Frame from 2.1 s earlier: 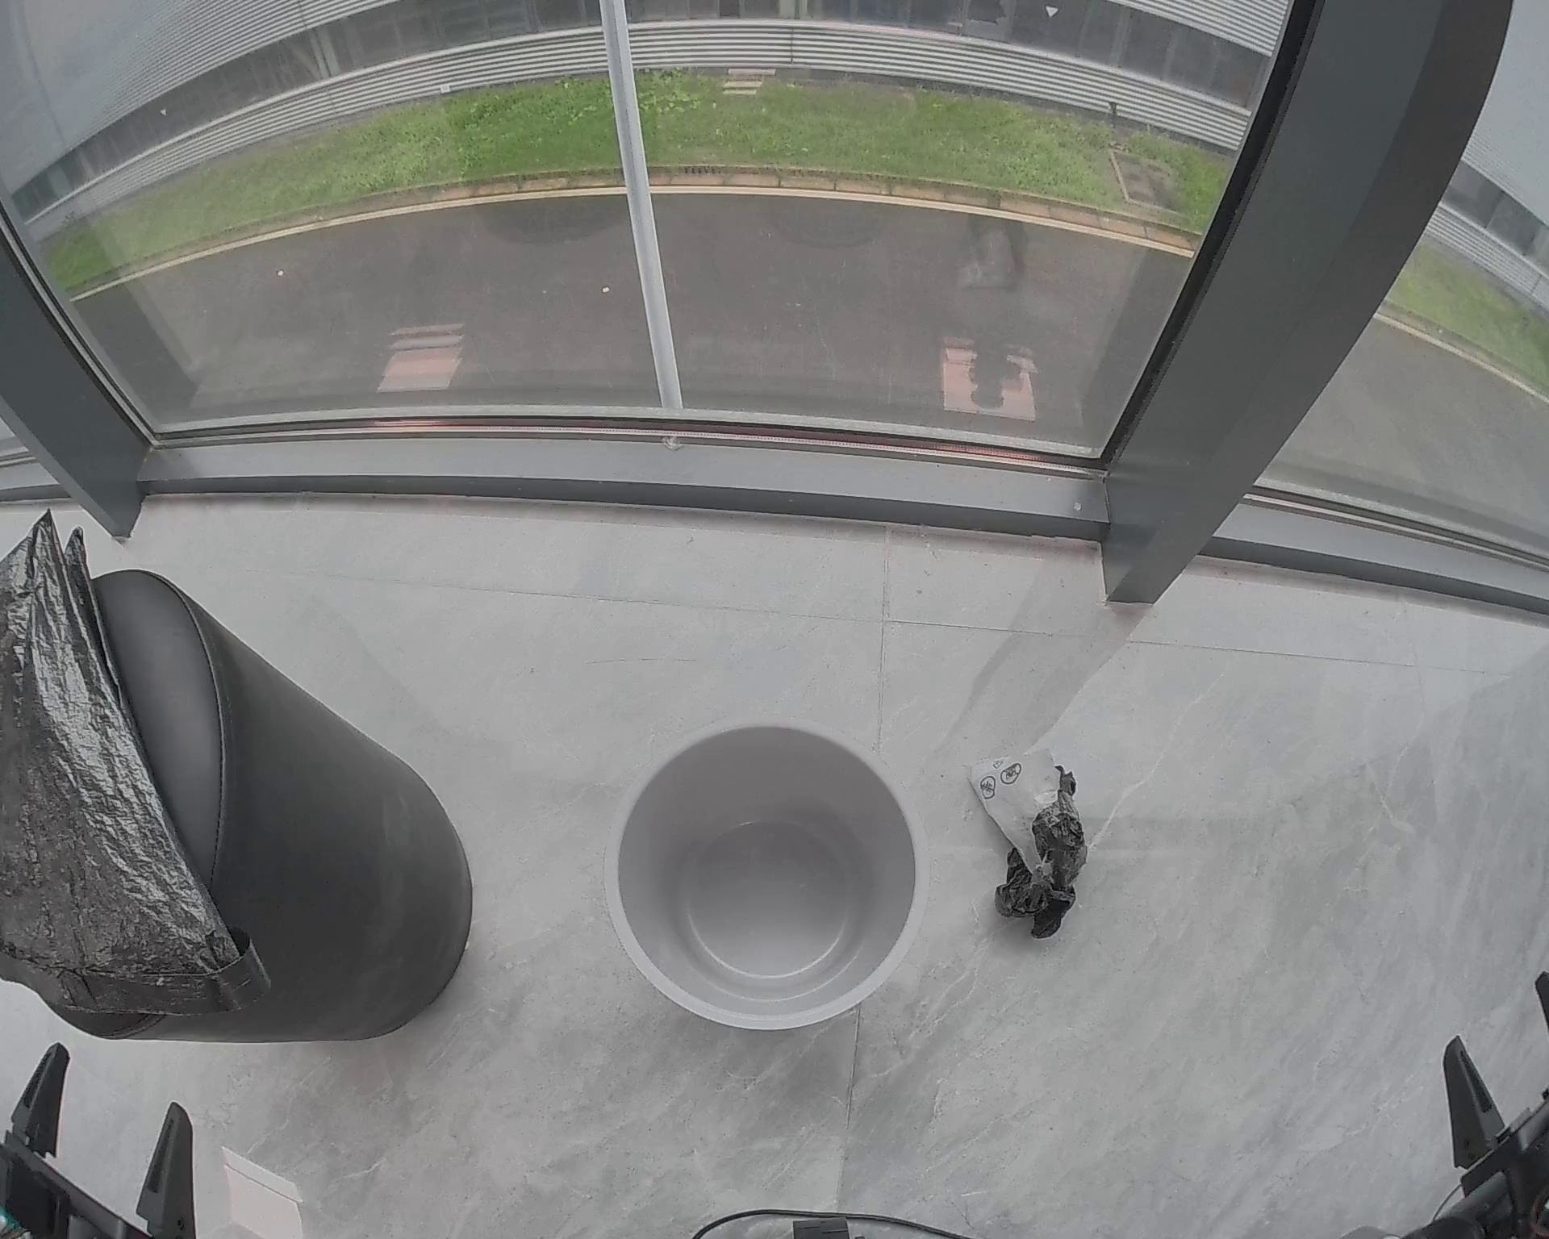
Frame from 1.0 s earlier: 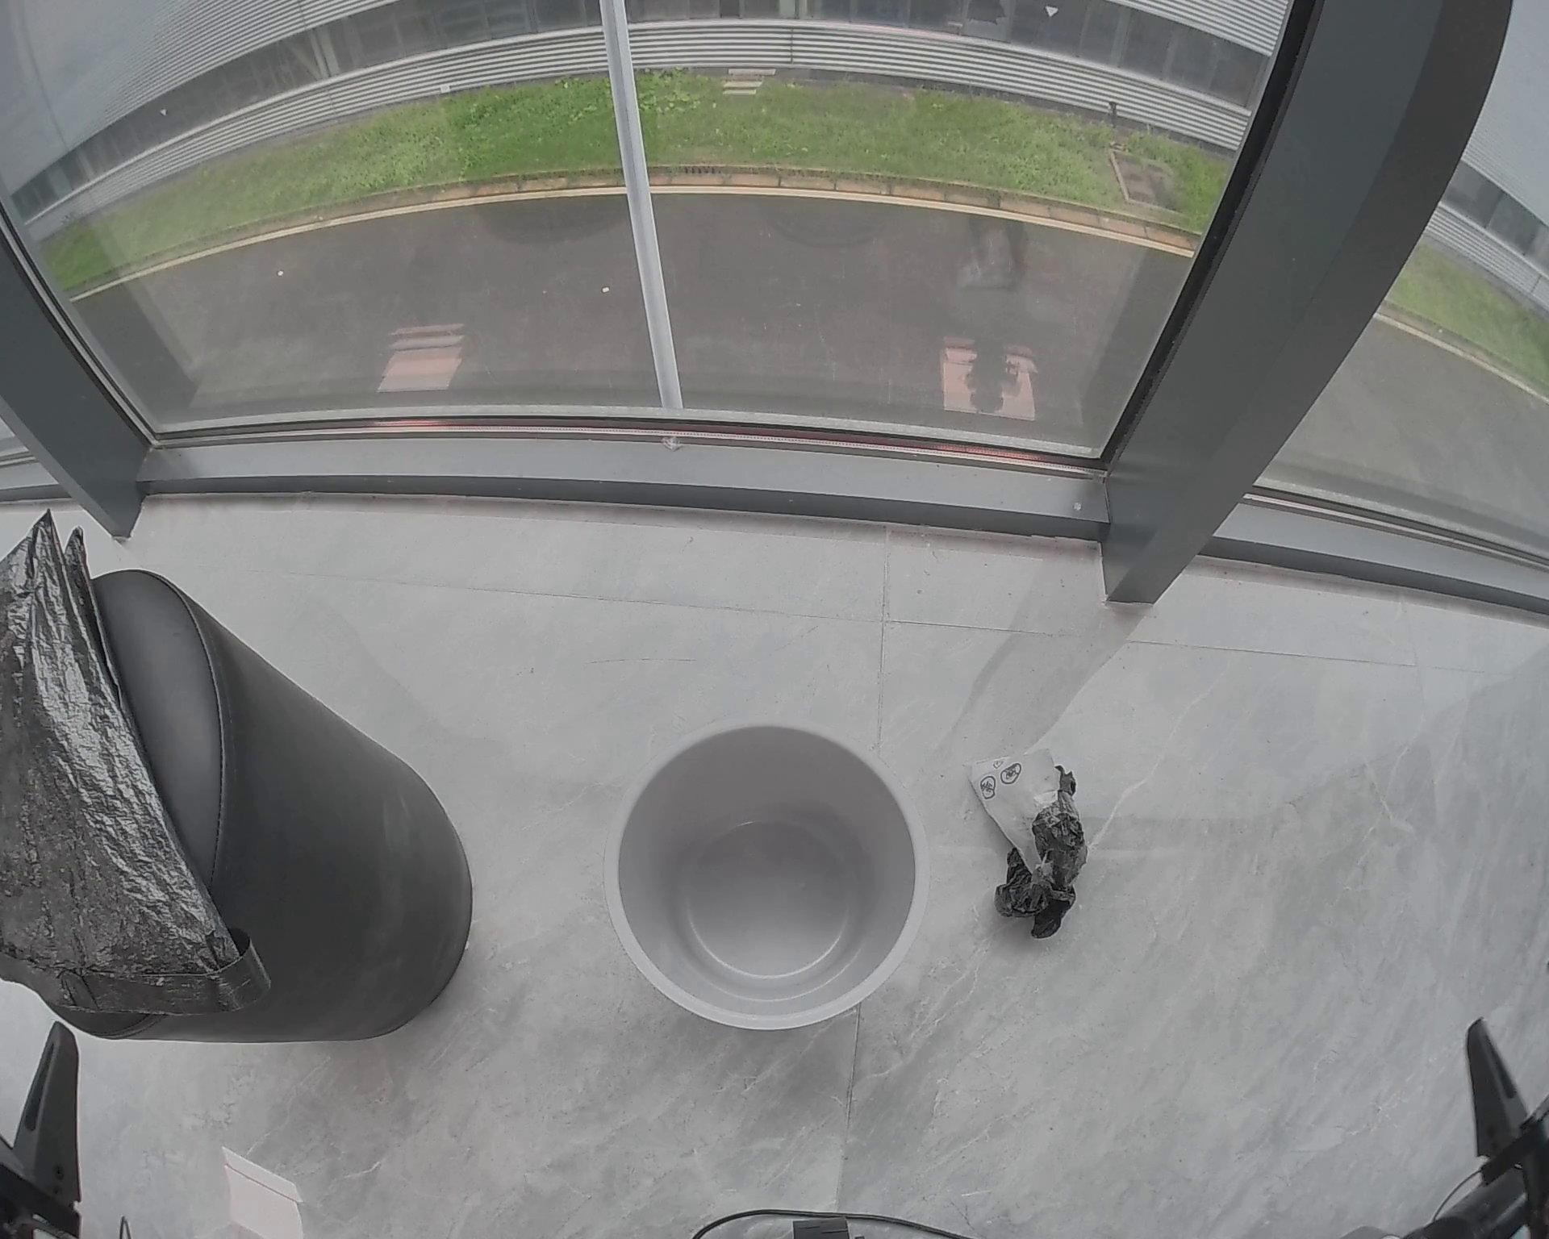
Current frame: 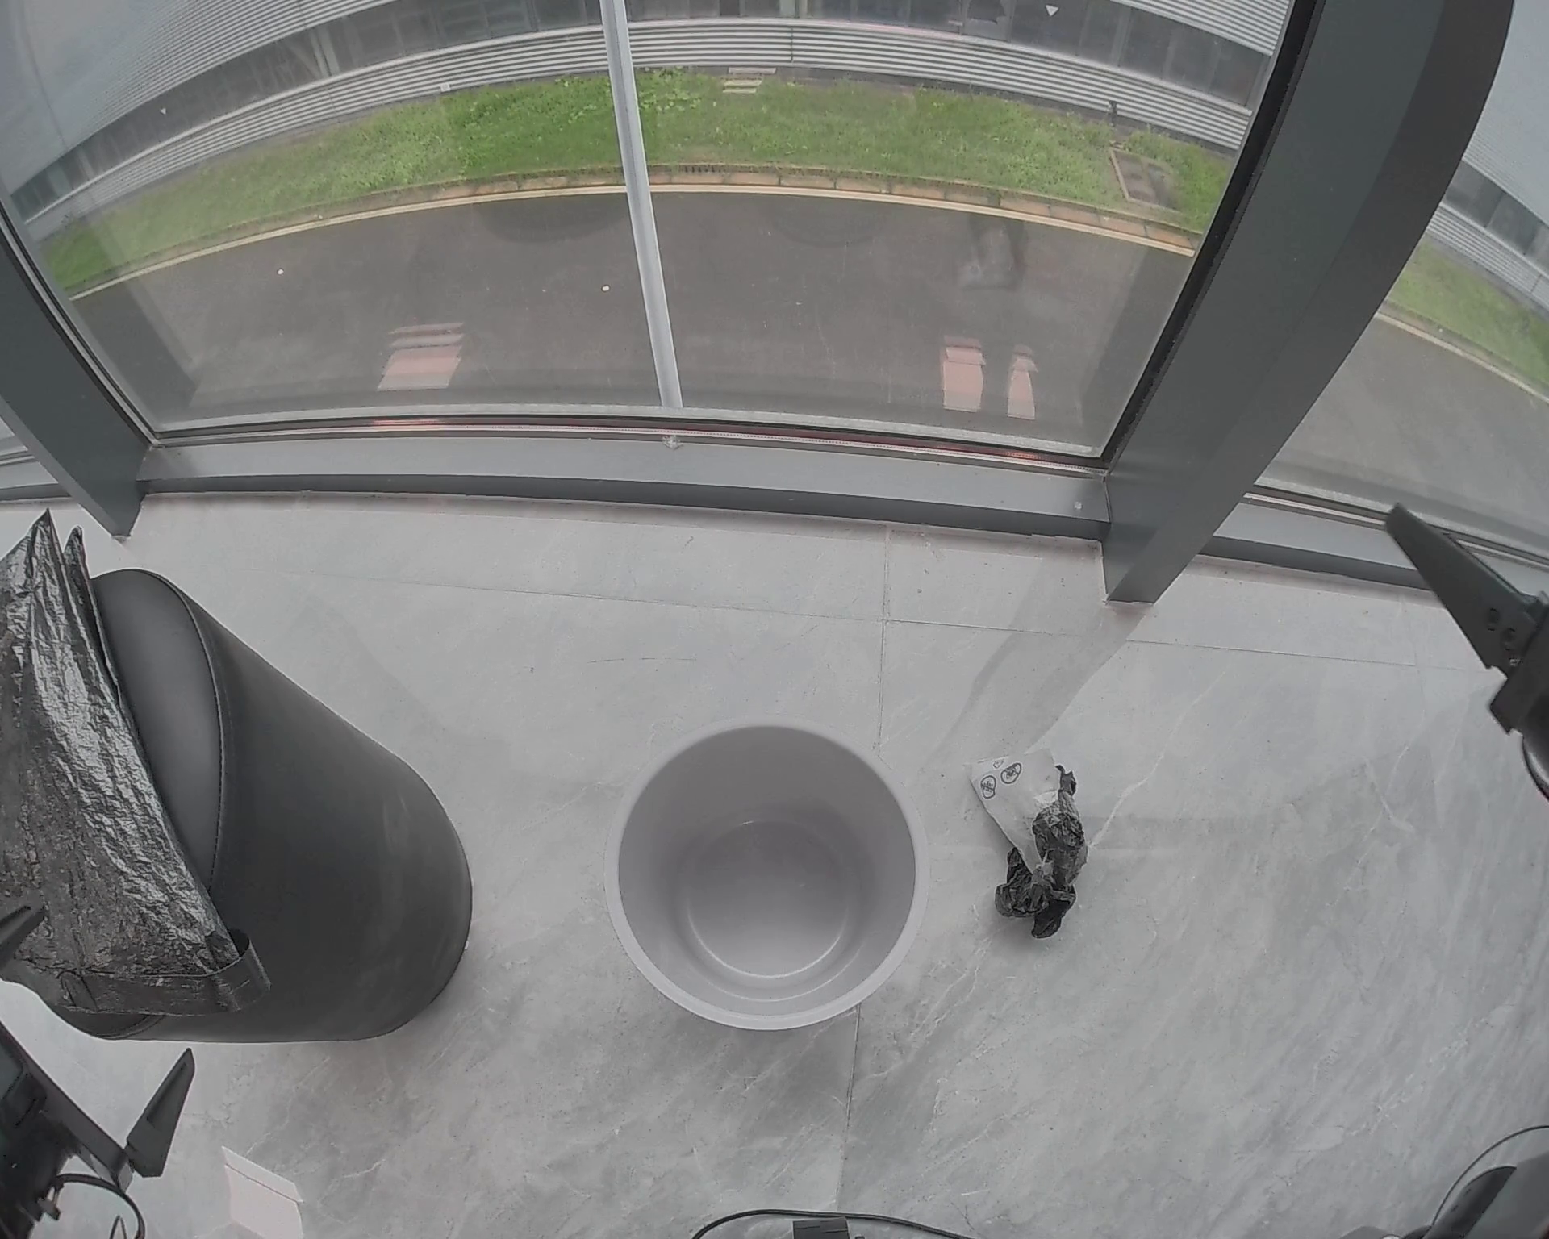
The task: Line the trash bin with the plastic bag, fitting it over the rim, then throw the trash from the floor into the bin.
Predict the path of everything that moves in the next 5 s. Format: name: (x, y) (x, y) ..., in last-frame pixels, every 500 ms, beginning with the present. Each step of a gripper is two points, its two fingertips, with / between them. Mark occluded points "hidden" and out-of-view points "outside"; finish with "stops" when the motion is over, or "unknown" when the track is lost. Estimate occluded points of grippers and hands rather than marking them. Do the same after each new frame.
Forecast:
black plastic bag: (87, 811) (87, 811) (87, 811) (87, 811) (87, 811) (87, 811) (84, 808) (77, 803) (68, 794) (58, 785) (50, 777)
robot's left gripper: (53, 915)/(192, 1055) (105, 879)/(214, 1038) (119, 896)/(223, 1044) (122, 881)/(226, 1025) (142, 857)/(242, 996) (152, 862)/(251, 998) (139, 830)/(241, 967) (121, 818)/(228, 954) (102, 805)/(212, 939) (77, 773)/(187, 903) (64, 765)/(173, 892)
robot's right gripper: (1396, 517)/(1440, 545) (1223, 570)/(1297, 598) (1190, 601)/(1269, 628) (1177, 616)/(1259, 641) (1173, 620)/(1254, 649) stops

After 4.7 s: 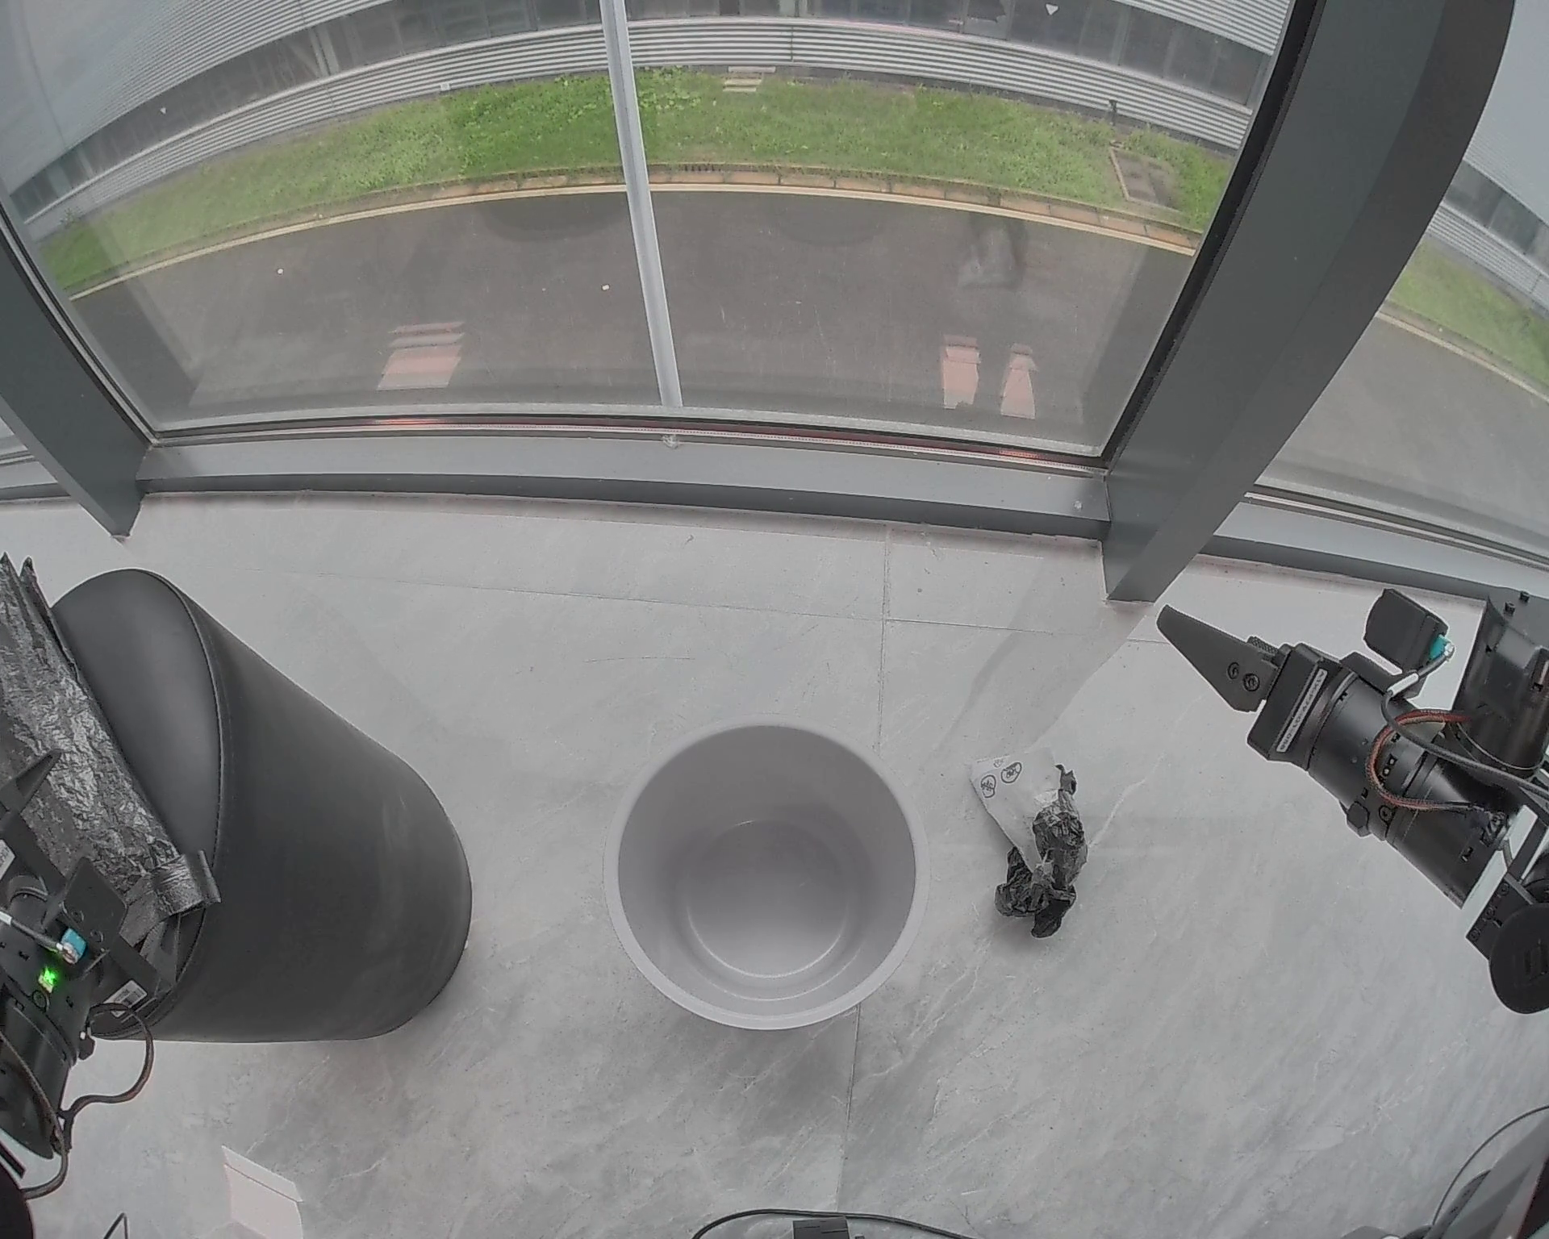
black plastic bag: (53, 782) (48, 775) (42, 767) (35, 759) (53, 770) (114, 792) (220, 818) (293, 813) (376, 780) (459, 676) (514, 601)
robot's left gripper: (69, 767)/(178, 895) (69, 768)/(178, 894) (129, 820)/(134, 825) (113, 741)/(119, 746) (128, 708)/(134, 709) (241, 662)/(244, 658) (341, 711)/(339, 703) (423, 745)/(419, 735) (504, 661)/(500, 648) (448, 459)/(441, 441) (554, 396)/(549, 379)
robot's right gripper: (1169, 621)/(1250, 650) (1167, 623)/(1248, 652) (1171, 622)/(1252, 651) (1172, 621)/(1252, 651) (1169, 626)/(1250, 656) (1162, 629)/(1243, 657) (1144, 654)/(1228, 678) (1085, 706)/(1174, 718) (1016, 802)/(1112, 794) (950, 852)/(1060, 818) (791, 908)/(931, 843)

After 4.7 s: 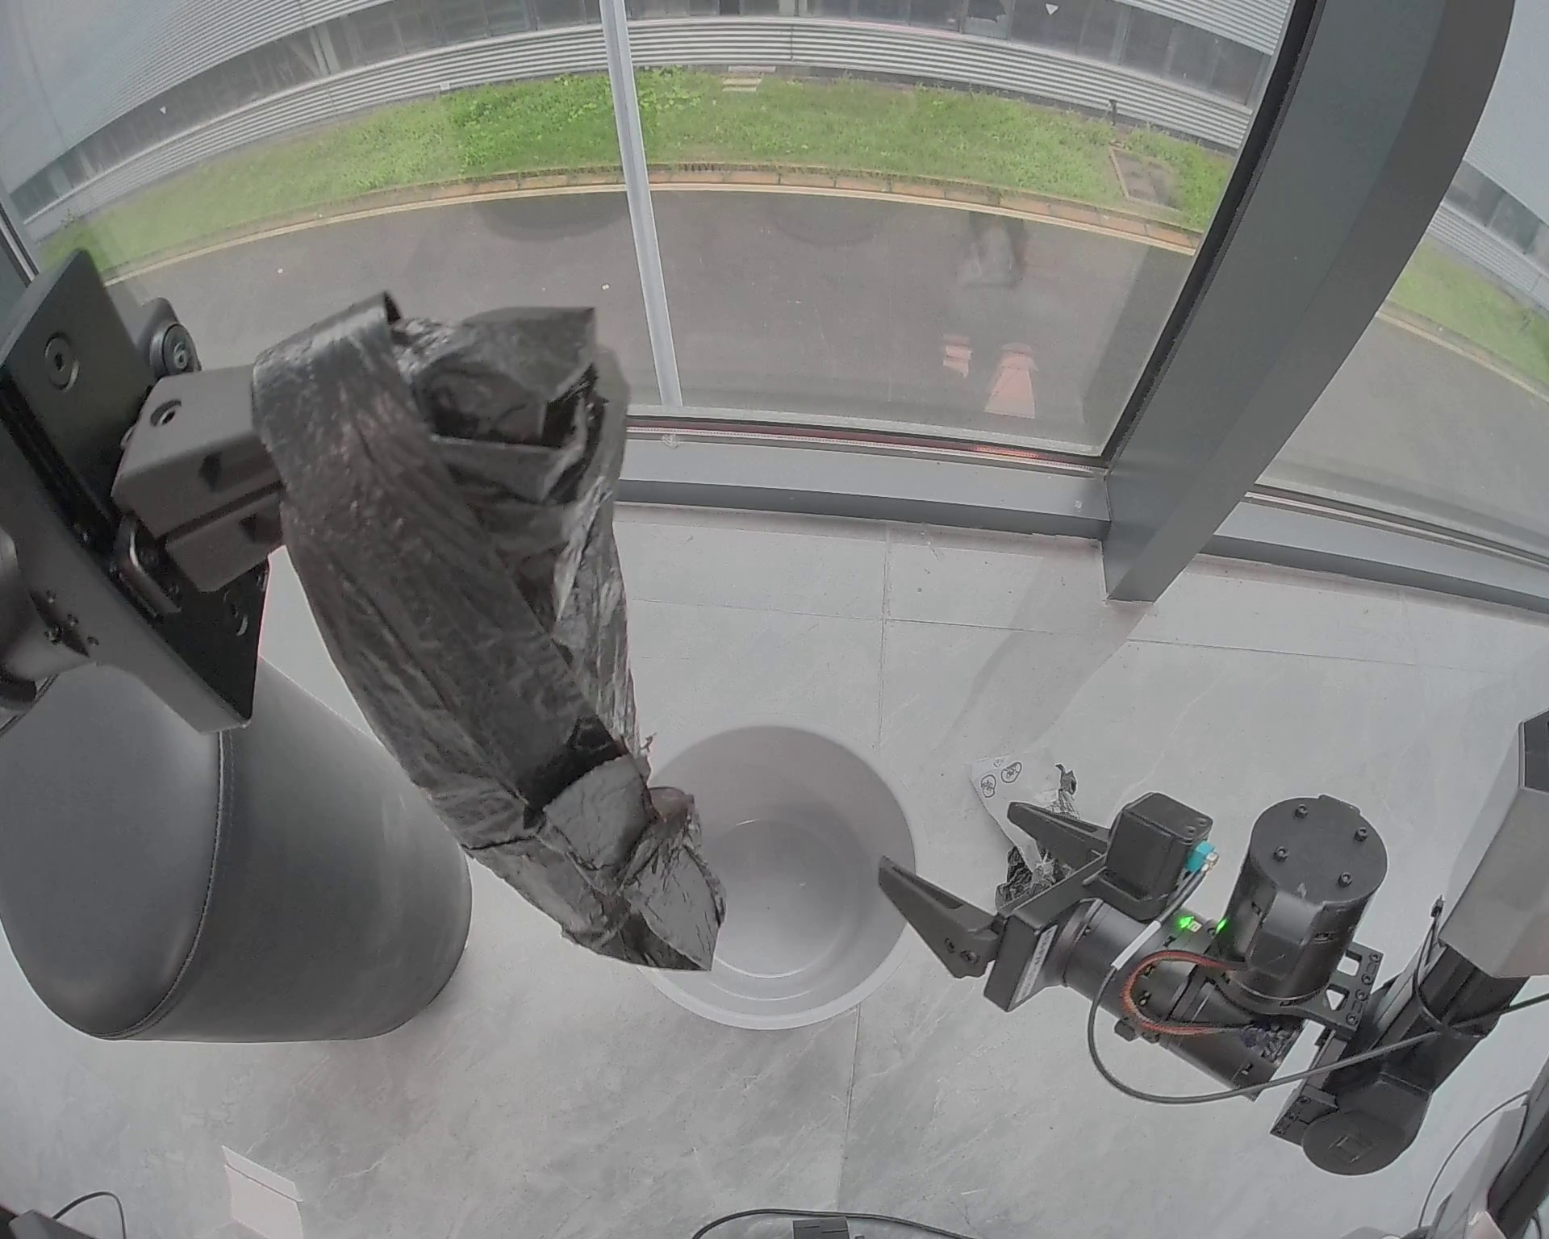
black plastic bag: (491, 617) (530, 590) (568, 562) (566, 566) (554, 578) (546, 571) (550, 569) (557, 693) (612, 821) (718, 903) (742, 950)
robot's left gripper: (497, 414)/(491, 396) (568, 406)/(563, 389) (555, 412)/(550, 394) (535, 400)/(529, 382) (524, 437)/(518, 419) (507, 431)/(499, 413) (504, 432)/(497, 414) (510, 465)/(503, 449) (575, 647)/(571, 637) (680, 747)/(679, 740) (692, 807)/(691, 801)
robot's right gripper: (892, 869)/(1014, 817) (734, 965)/(880, 885) (661, 944)/(813, 869) (609, 997)/(759, 913) (616, 922)/(770, 845) (639, 897)/(787, 830) (721, 862)/(727, 859) (740, 967)/(746, 962) (789, 1050)/(793, 1044) (806, 1059)/(809, 1054) (801, 1102)/(803, 1097)

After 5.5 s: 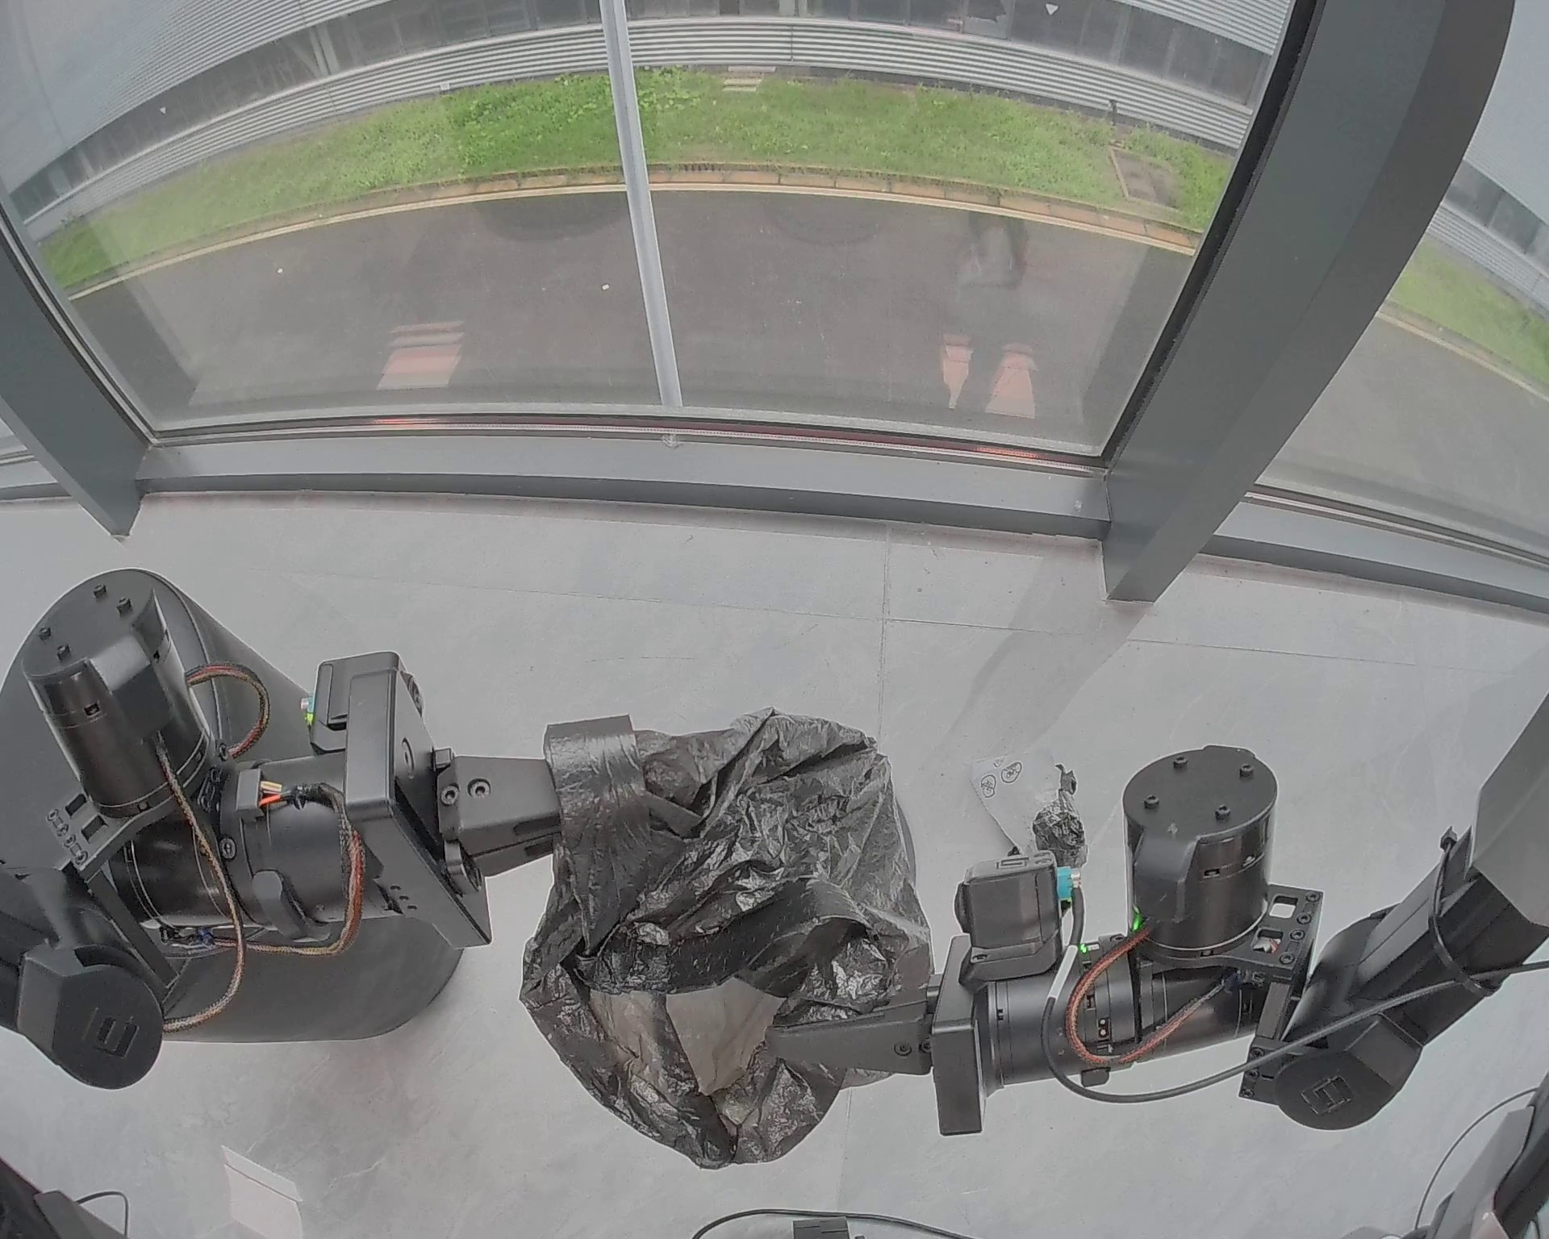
black plastic bag: (724, 932) (710, 944) (696, 956) (692, 941) (708, 892) (727, 860) (737, 872) (745, 893) (754, 915) (747, 918) (735, 913)
robot's left gripper: (674, 805)/(673, 798) (661, 818)/(660, 812) (628, 870)/(627, 864) (628, 849)/(628, 843) (631, 784)/(631, 778) (645, 740)/(644, 736) (642, 760)/(642, 756) (648, 822)/(648, 818) (671, 861)/(672, 857) (673, 866)/(673, 862) (671, 852)/(672, 848)
robot's right gripper: (775, 1047)/(778, 1043) (768, 1047)/(771, 1043) (741, 1095)/(744, 1091) (746, 1030)/(749, 1028) (787, 929)/(790, 927) (823, 852)/(826, 850) (838, 842)/(841, 840) (872, 912)/(875, 909) (896, 968)/(903, 963) (879, 976)/(954, 920) (791, 896)/(901, 823)

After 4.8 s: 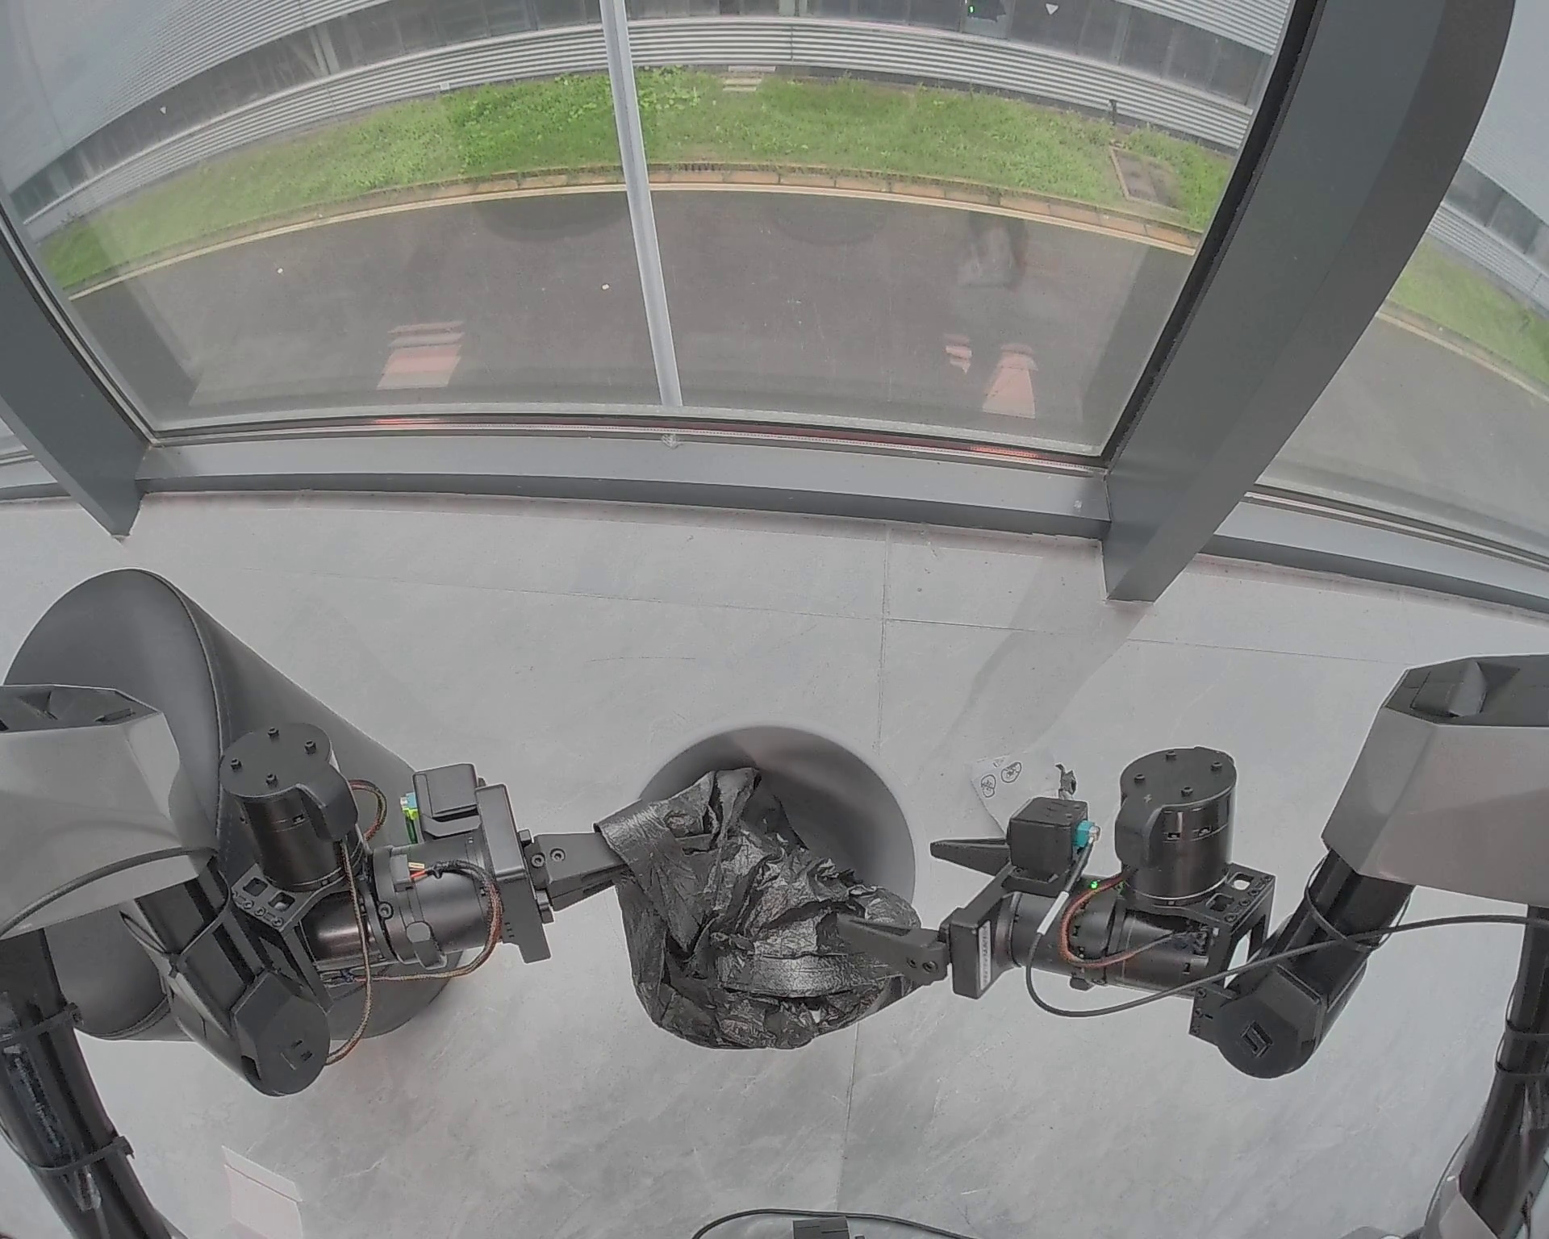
robot's left gripper: (673, 859)/(673, 855) (667, 834)/(667, 830) stops
robot's right gripper: (847, 927)/(934, 857) (668, 949)/(785, 861) (669, 990)/(783, 903) (697, 993)/(810, 910) (729, 944)/(840, 867) (719, 943)/(833, 862) (698, 981)/(811, 893) (694, 982)/(805, 900) (718, 932)/(832, 853) (768, 920)/(845, 866) (815, 923)/(820, 919)

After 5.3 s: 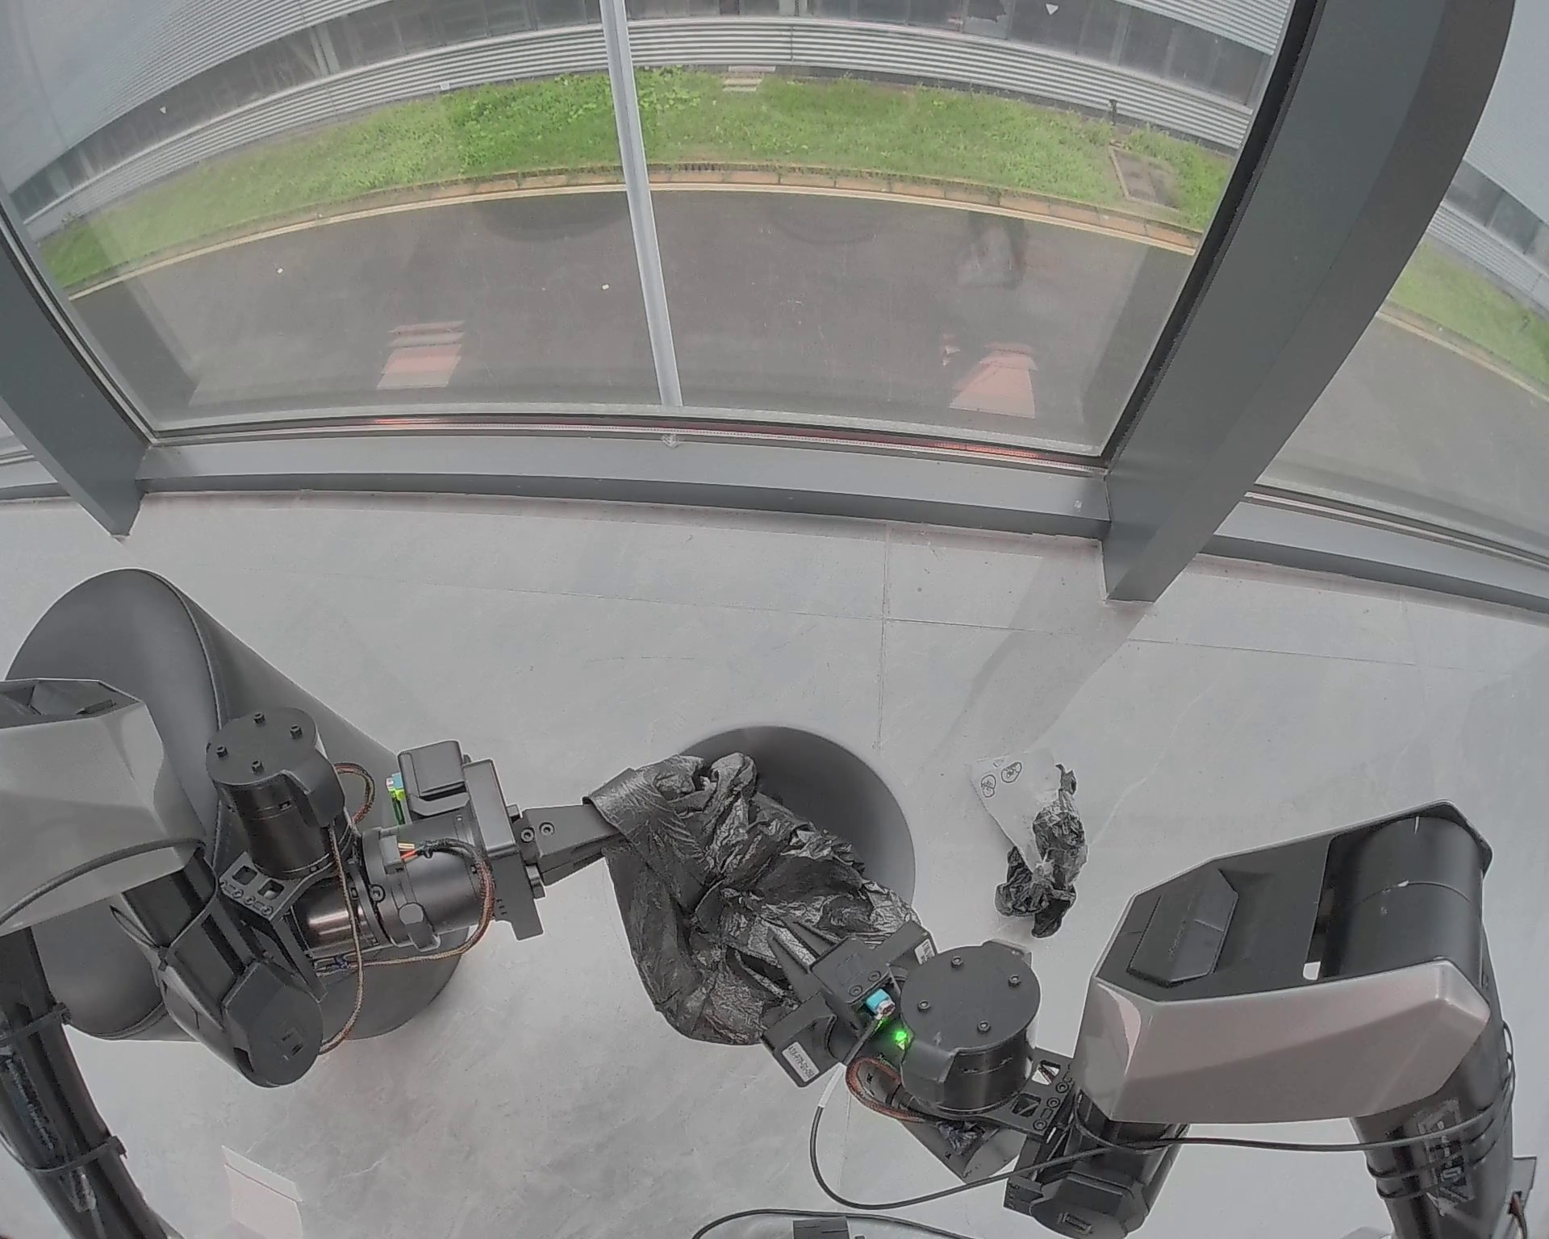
black plastic bag: (743, 903) (741, 900) (738, 898) (736, 895) (738, 889) (745, 883) (748, 878) (751, 874) (758, 862) (766, 849) (763, 843)
robot's left gripper: (661, 829)/(662, 825) (661, 828)/(661, 824) (660, 828)/(660, 824) (659, 827)/(660, 823) (660, 829)/(660, 825) (659, 830)/(660, 826) (634, 835)/(634, 832) (622, 859)/(623, 857) (601, 832)/(605, 830) (624, 806)/(628, 806) (600, 814)/(605, 814)
robot's right gripper: (776, 937)/(787, 929) (701, 959)/(822, 873) (693, 955)/(810, 873) (723, 910)/(839, 838) (744, 898)/(862, 827) (822, 865)/(827, 862) (865, 797)/(870, 795) (889, 742)/(895, 740) (900, 717)/(906, 715) (891, 692)/(896, 690) (883, 689)/(888, 687)

